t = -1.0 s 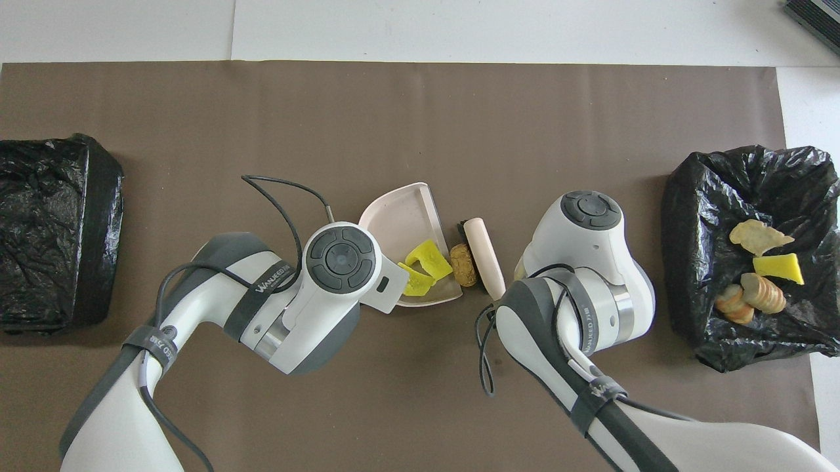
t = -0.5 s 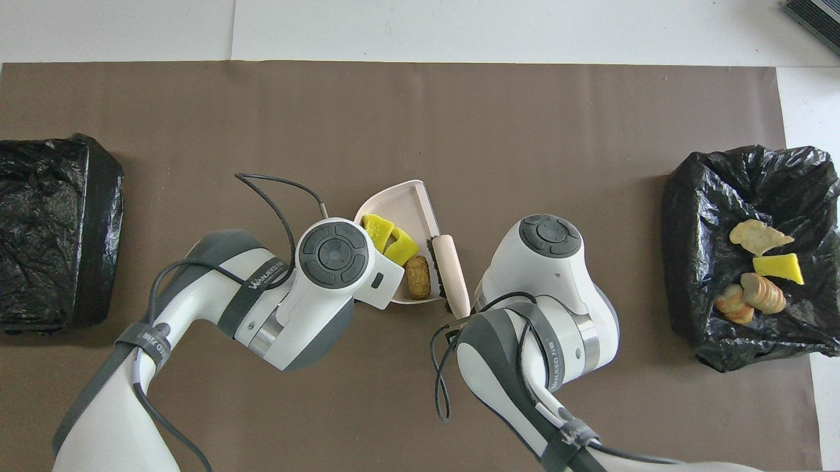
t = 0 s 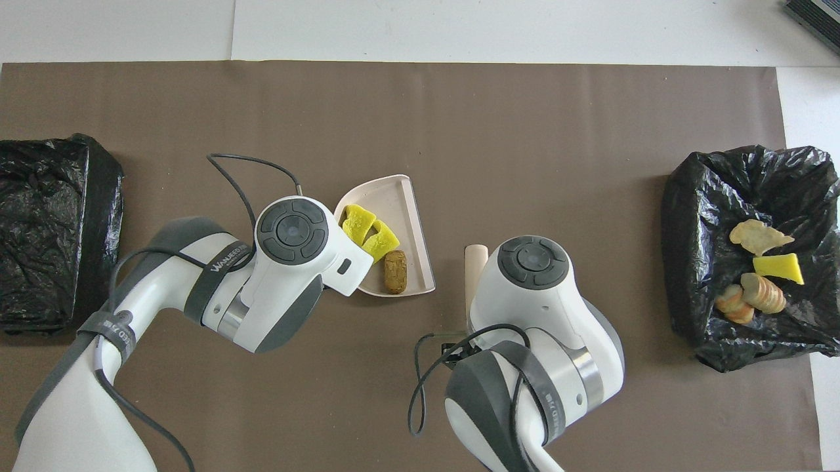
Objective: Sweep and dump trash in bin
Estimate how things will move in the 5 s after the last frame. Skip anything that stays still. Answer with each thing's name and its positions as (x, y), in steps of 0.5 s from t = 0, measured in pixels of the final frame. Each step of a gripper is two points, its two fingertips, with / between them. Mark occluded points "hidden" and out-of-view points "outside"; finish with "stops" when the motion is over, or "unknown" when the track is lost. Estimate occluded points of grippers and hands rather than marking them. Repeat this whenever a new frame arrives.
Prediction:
beige dustpan: (374, 239) (267, 198) (123, 201) (35, 215) (8, 236) hidden hidden (10, 223) (125, 189) (268, 175) (368, 171)
beige hand brush: (476, 312) (471, 377) (457, 399) (452, 402) stops
brown bread piece: (395, 271) (297, 238) (160, 241) (53, 247) (1, 262) hidden (22, 273) (45, 285) (48, 283) hidden hidden
yellow sponge piece: (381, 240) (276, 206) (134, 211) hidden hidden hidden (4, 256) hidden (4, 262) hidden (4, 262)
yellow sponge piece: (357, 223) (253, 185) (108, 190) hidden hidden hidden (1, 218) hidden hidden hidden (1, 218)
robot's left gripper: (321, 258)/(317, 242) (214, 222)/(210, 203) (46, 236)/(40, 215) outside outside outside outside outside (55, 234)/(42, 217) (219, 232)/(202, 221) (370, 226)/(352, 222)
robot's right gripper: (486, 371)/(471, 371) (480, 432)/(465, 432) (468, 457)/(454, 457) (475, 453)/(447, 456) (483, 417)/(432, 418) (528, 332)/(477, 322) (616, 259)/(560, 250) (689, 238)/(627, 226) (798, 248)/(724, 234) outside/(780, 236) outside/(792, 240)

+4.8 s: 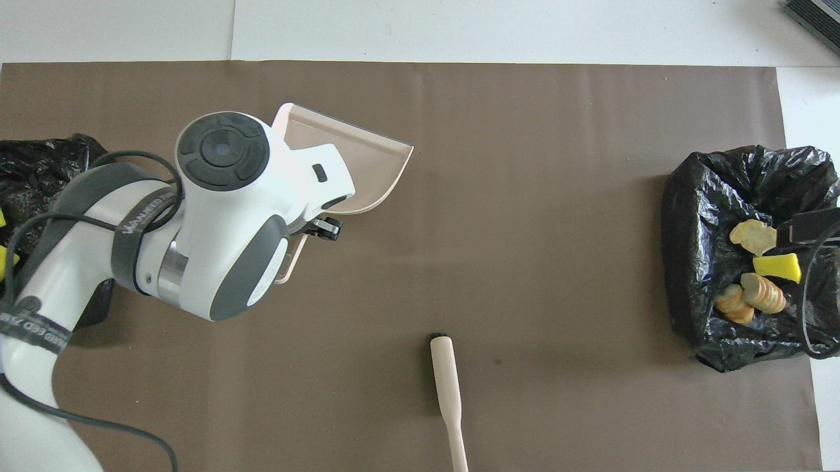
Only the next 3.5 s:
beige dustpan: (336, 172) (401, 169) (427, 177) (428, 183) stops
robot's left gripper: (305, 227)/(287, 220) (401, 221)/(384, 218) (437, 218)/(420, 217) (435, 223)/(419, 222) (430, 206)/(390, 204) (304, 192)/(246, 179) (122, 205)/(49, 183) (71, 223)/outside
robot's right gripper: outside/(782, 237) outside/(802, 243) outside/(804, 242) outside/(802, 243) outside/(801, 243) outside/(789, 243) stops

